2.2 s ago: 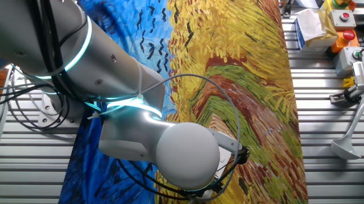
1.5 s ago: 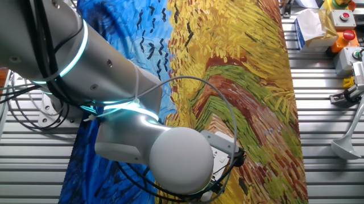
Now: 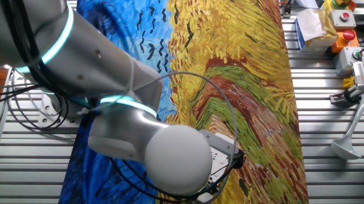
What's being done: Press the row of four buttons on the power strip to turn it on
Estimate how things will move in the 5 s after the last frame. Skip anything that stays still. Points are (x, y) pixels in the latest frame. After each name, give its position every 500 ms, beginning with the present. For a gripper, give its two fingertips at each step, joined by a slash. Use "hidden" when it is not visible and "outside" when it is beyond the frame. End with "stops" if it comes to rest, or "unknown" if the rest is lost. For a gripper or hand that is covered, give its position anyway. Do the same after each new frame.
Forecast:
gripper: (179, 170)/(208, 186) (180, 161)/(209, 178) (179, 158)/(206, 172) (182, 156)/(208, 170) (195, 155)/(225, 170) (193, 156)/(223, 170) (189, 157)/(219, 171) stops

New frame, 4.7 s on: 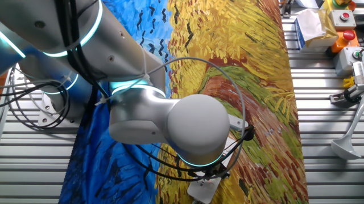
gripper: (188, 159)/(217, 172) (187, 159)/(216, 172) (188, 159)/(217, 173) (189, 159)/(217, 173) (187, 156)/(217, 171) (184, 155)/(216, 169) (189, 150)/(220, 165) (201, 142)/(229, 156) (203, 144)/(226, 156) (201, 145)/(224, 156) (200, 146)/(223, 158)

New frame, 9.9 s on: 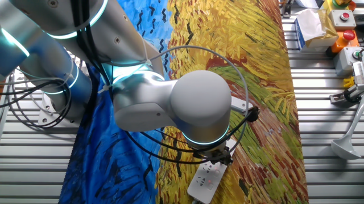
gripper: (198, 149)/(221, 160) (199, 150)/(223, 160) (196, 147)/(220, 158) (199, 144)/(222, 155) (198, 143)/(222, 154) (209, 135)/(232, 146) (208, 136)/(231, 146) (205, 136)/(228, 147) stops

